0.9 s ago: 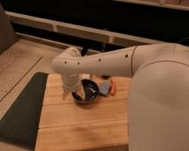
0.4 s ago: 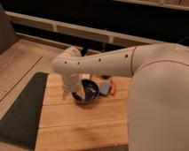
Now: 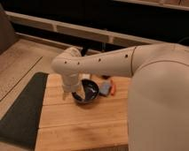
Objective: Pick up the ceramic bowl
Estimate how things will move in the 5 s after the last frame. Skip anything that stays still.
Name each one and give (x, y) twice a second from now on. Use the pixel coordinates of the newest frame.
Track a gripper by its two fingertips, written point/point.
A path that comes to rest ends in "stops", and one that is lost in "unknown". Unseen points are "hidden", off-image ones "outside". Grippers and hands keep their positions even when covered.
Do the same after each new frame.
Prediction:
robot's right gripper: (66, 100)/(84, 98) (66, 100)/(84, 98) (66, 100)/(84, 98) (67, 97)/(85, 94) (70, 85)/(85, 79) (72, 81)/(86, 75) (69, 86)/(82, 79) (68, 92)/(81, 85) (66, 95)/(78, 88) (65, 97)/(75, 92) (70, 93)/(72, 92)

